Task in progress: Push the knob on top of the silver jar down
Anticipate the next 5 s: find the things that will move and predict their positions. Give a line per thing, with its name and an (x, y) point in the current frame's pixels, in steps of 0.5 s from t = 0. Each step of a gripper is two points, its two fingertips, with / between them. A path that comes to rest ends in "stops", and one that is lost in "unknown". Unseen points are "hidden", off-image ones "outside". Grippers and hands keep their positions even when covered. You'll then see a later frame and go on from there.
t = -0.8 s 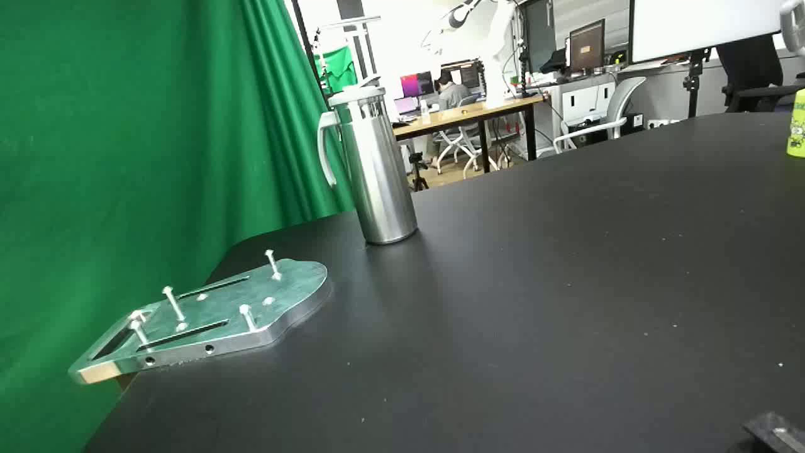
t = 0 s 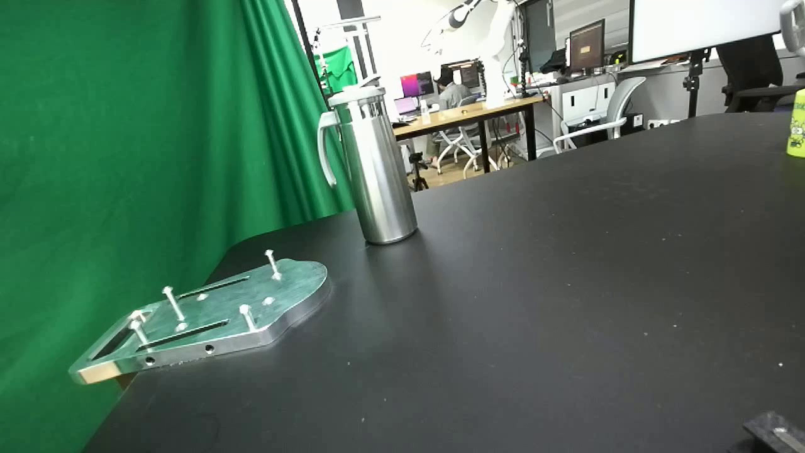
black robot gripper: outside outside outside outside outside outside (386, 38)/(392, 36) (368, 62)/(375, 60) (374, 71)/(382, 70) (386, 49)/(398, 52) (397, 28)/(414, 34)

